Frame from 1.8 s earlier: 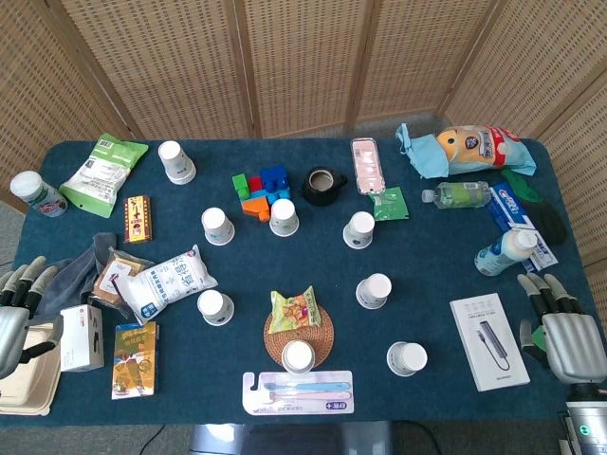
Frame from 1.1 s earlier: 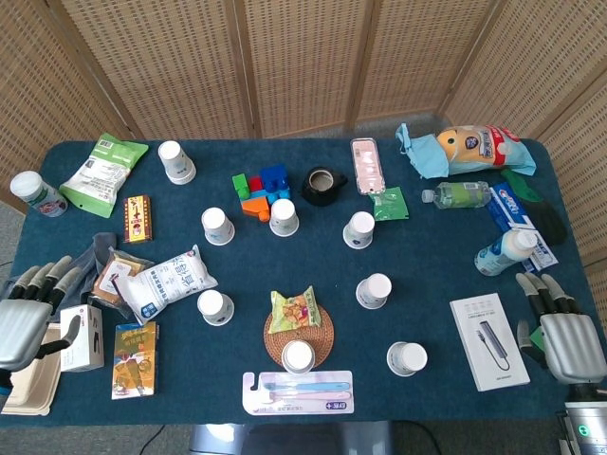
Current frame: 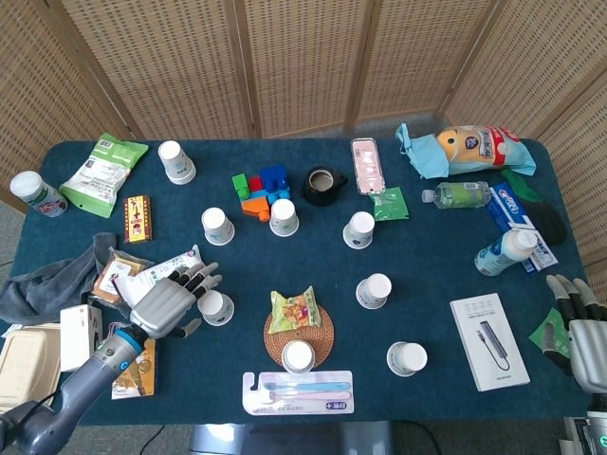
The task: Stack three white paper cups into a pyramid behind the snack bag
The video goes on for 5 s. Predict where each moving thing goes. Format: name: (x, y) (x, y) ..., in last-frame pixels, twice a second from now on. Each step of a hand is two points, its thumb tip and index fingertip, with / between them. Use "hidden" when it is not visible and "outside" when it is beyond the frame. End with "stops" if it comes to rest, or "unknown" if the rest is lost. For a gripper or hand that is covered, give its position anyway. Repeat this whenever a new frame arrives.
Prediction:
white paper cup: (215, 307) (215, 307) (214, 305) (223, 284) (245, 272) (275, 268) (296, 269) stops
left robot hand: (199, 321)/(221, 278) (220, 320)/(247, 284) (224, 313)/(240, 290) (233, 293)/(249, 269) (255, 280)/(271, 257) (285, 276)/(301, 253) (305, 279)/(326, 252) (305, 278)/(330, 244) (259, 274)/(288, 231) (183, 288)/(204, 238) (128, 299)/(142, 244)
right robot hand: (549, 325)/(549, 277) (554, 327)/(556, 280) (553, 327)/(555, 280) (552, 326)/(553, 279) (554, 329)/(557, 281) (564, 334)/(568, 285) (574, 338)/(580, 288) (563, 334)/(567, 285) (521, 319)/(516, 271) (471, 315)/(458, 269) (431, 315)/(413, 271)

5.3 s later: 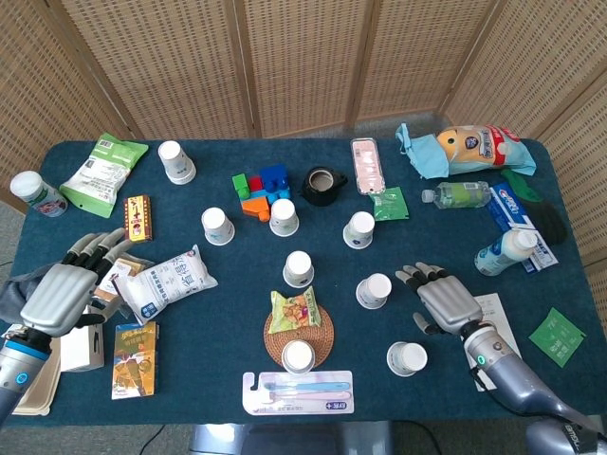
white paper cup: (374, 291) (374, 291) (374, 291) (375, 293) (376, 296) (370, 296) (353, 291) (338, 284) (332, 278) (329, 275) (328, 270)
left robot hand: (120, 299)/(131, 243) (116, 299)/(128, 241) (110, 299)/(119, 242) (103, 300)/(110, 243) (97, 301)/(103, 243) (97, 299)/(103, 241) (95, 297)/(100, 239) (90, 298)/(93, 240) (84, 297)/(86, 238) (81, 297)/(83, 238) (79, 297)/(82, 238)
right robot hand: (416, 316)/(397, 273) (399, 315)/(381, 267) (391, 314)/(368, 267) (386, 313)/(365, 272) (383, 311)/(368, 278) (377, 309)/(362, 278) (361, 303)/(345, 273) (345, 296)/(328, 266) (340, 288)/(322, 259) (337, 286)/(318, 257) (337, 282)/(316, 252)

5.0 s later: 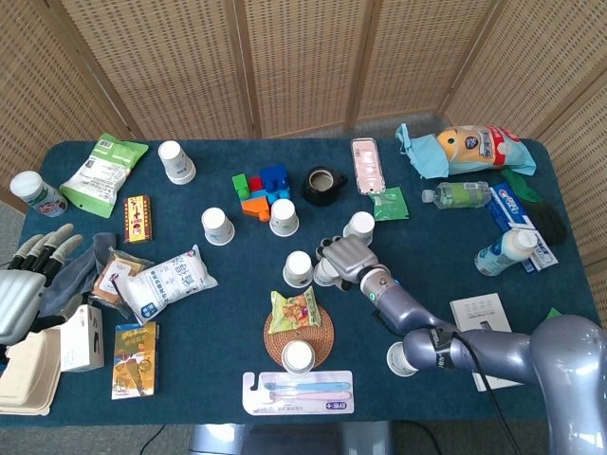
left robot hand: (79, 297)/(82, 238) (77, 297)/(80, 238) (76, 298)/(78, 239) (79, 298)/(81, 240) (83, 299)/(87, 240) (89, 298)/(96, 240) (97, 292)/(108, 234) (99, 291)/(110, 233) (97, 293)/(107, 234) (90, 295)/(97, 237) (84, 296)/(90, 238)
right robot hand: (337, 282)/(316, 252) (334, 281)/(314, 251) (333, 281)/(309, 249) (333, 281)/(307, 245) (334, 278)/(308, 238) (349, 265)/(329, 225) (391, 262)/(377, 227) (405, 274)/(388, 231) (396, 273)/(376, 228) (372, 257)/(351, 215) (366, 250)/(343, 209)

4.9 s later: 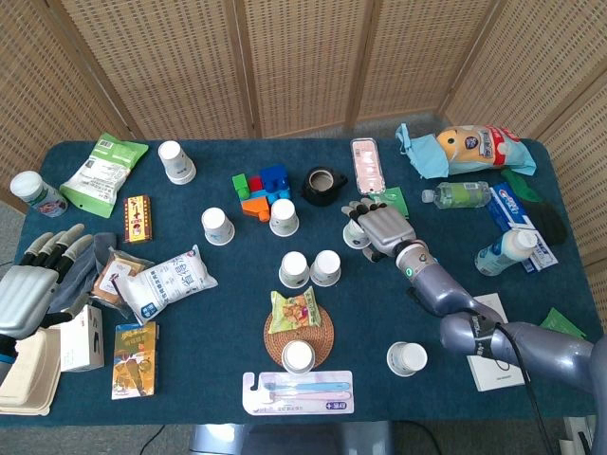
white paper cup: (358, 230) (358, 230) (358, 230) (362, 231) (366, 233) (362, 232) (353, 232) (331, 246) (316, 257) stops
left robot hand: (85, 296)/(91, 238) (80, 297)/(84, 239) (75, 298)/(78, 240) (73, 299)/(76, 240) (77, 298)/(79, 240) (81, 297)/(83, 239) (85, 297)/(90, 240) (85, 297)/(90, 240) (84, 297)/(89, 240) (82, 298)/(86, 241) (80, 299)/(83, 241)
right robot hand: (366, 250)/(342, 209) (366, 249)/(342, 211) (362, 247)/(340, 212) (362, 243)/(345, 213) (363, 239)/(351, 216) (360, 238)/(348, 214) (351, 239)/(338, 214) (331, 254)/(317, 230) (317, 264)/(300, 240) (310, 268)/(292, 245) (312, 267)/(291, 243)

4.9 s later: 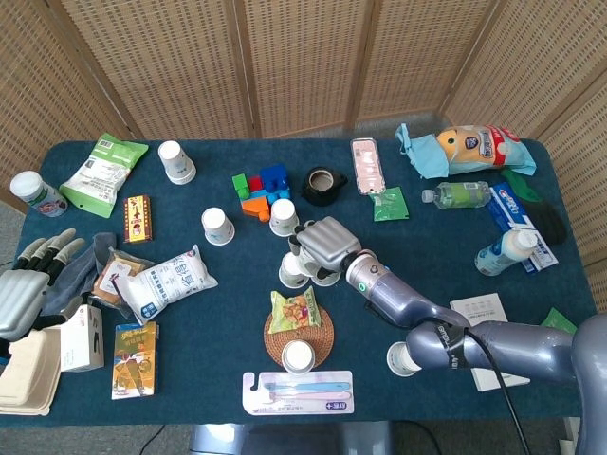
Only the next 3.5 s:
left robot hand: (80, 299)/(83, 241) (80, 299)/(83, 241) (81, 297)/(84, 240) (80, 297)/(84, 240) (76, 297)/(79, 239) (66, 296)/(68, 238) (58, 296)/(55, 238) (53, 302)/(47, 244)
right robot hand: (311, 266)/(291, 244) (314, 268)/(288, 241) (317, 269)/(288, 233) (318, 268)/(290, 226) (323, 251)/(305, 209) (384, 210)/(367, 169) (455, 207)/(445, 169) (503, 231)/(495, 192)

